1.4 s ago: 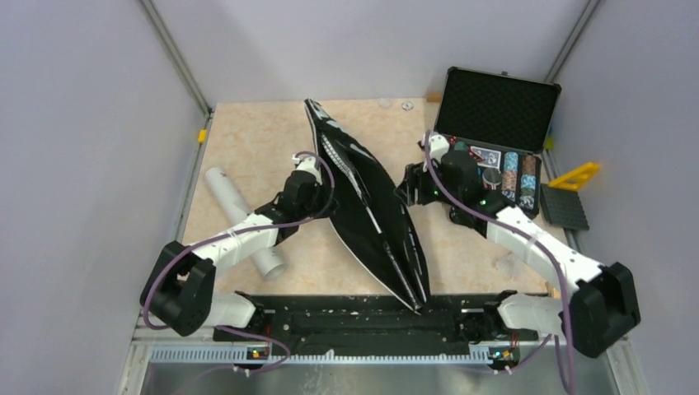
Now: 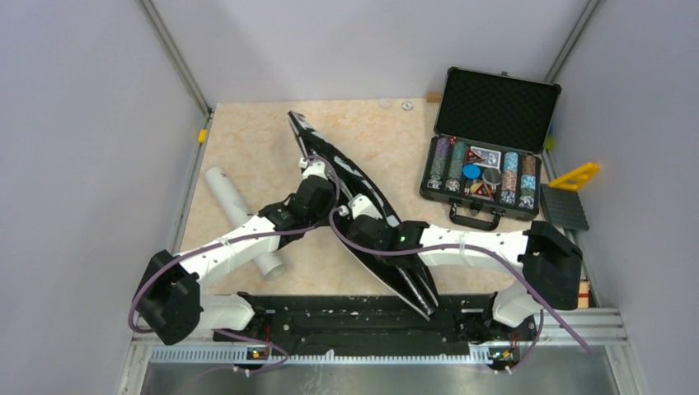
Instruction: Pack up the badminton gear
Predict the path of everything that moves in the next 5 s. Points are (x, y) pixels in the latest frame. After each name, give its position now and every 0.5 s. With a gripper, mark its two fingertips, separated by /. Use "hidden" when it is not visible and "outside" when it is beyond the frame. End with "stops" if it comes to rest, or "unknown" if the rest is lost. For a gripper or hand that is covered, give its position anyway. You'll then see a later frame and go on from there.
black SPORT racket bag: (365, 214) (359, 211) (359, 211) (363, 212) (363, 211) (363, 168) (386, 169) (410, 172) (412, 172) stops
badminton racket: (356, 203) (351, 202) (349, 202) (352, 203) (353, 203) (352, 172) (373, 171) (395, 171) (398, 169) stops
robot's left gripper: (335, 212)/(335, 212) (338, 206)/(338, 206) (332, 203)/(332, 203) (335, 208)/(336, 208) (334, 206)/(335, 206) (365, 191)/(366, 191) (380, 184)/(400, 205) (315, 136)/(323, 169) (314, 185)/(316, 213) (309, 160)/(314, 186) (319, 163)/(318, 189)
robot's right gripper: (379, 241)/(381, 240) (368, 226)/(369, 225) (363, 224)/(369, 221) (356, 205)/(373, 190) (372, 202)/(372, 202) (374, 130)/(374, 129) (408, 156)/(408, 156) (421, 154)/(421, 154) (424, 151)/(424, 151) (429, 157)/(429, 157) (429, 157)/(429, 157)

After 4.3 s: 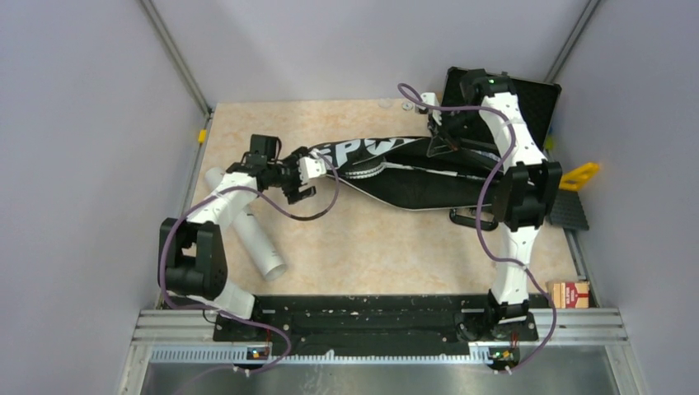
black SPORT racket bag: (415, 172) (415, 175) (417, 175) (435, 159) (444, 154) (446, 154) (446, 154) (446, 155) (448, 159) (427, 158) (411, 156)
badminton racket: (400, 167) (401, 170) (403, 169) (423, 158) (431, 157) (433, 158) (433, 158) (433, 159) (435, 161) hidden hidden
robot's left gripper: (308, 169)/(313, 194) (315, 157)/(317, 183) (323, 173)/(323, 178) (331, 168)/(331, 168) (341, 180)/(342, 181) (343, 182)/(343, 183) (343, 182)/(343, 183) (341, 180)/(341, 181) (346, 185)/(346, 186) (322, 181)/(322, 181) (314, 183)/(315, 183)
robot's right gripper: (427, 154)/(427, 154) (429, 158)/(429, 158) (429, 157)/(429, 156) (421, 140)/(441, 126) (399, 171)/(421, 161) (379, 181)/(392, 171) (360, 174)/(367, 167) (366, 171)/(366, 171) (377, 181)/(377, 181) (417, 168)/(417, 168) (486, 151)/(486, 151)

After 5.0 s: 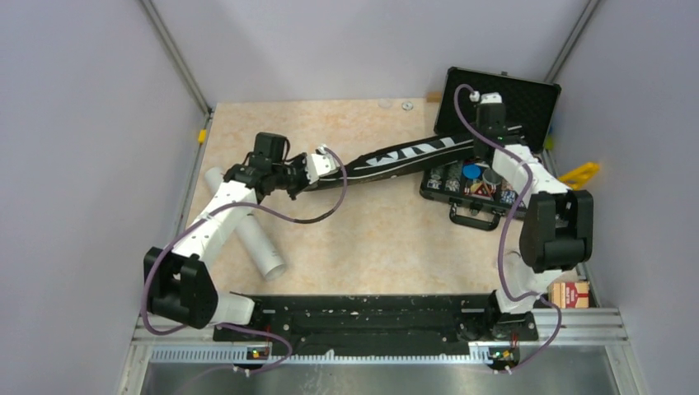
black SPORT racket bag: (413, 156) (400, 154) (397, 159) (396, 159) (395, 159) (391, 139) (375, 101) (326, 125) (337, 188) (339, 198) (340, 201)
robot's left gripper: (314, 183)/(314, 184) (300, 179)/(300, 179) (293, 189)/(293, 189) (295, 183)/(295, 184) (297, 183)/(297, 184) (284, 134)/(299, 163) (217, 72)/(260, 78) (240, 158)/(270, 150) (242, 182)/(269, 169) (244, 195)/(270, 181) (232, 209)/(259, 191)
robot's right gripper: (491, 148)/(491, 148) (522, 141)/(522, 141) (519, 142)/(519, 142) (447, 147)/(463, 118) (382, 181)/(383, 151) (382, 147)/(383, 147) (386, 101)/(386, 100) (332, 137)/(333, 137) (337, 180)/(338, 180) (368, 160)/(394, 157) (468, 171)/(499, 185)

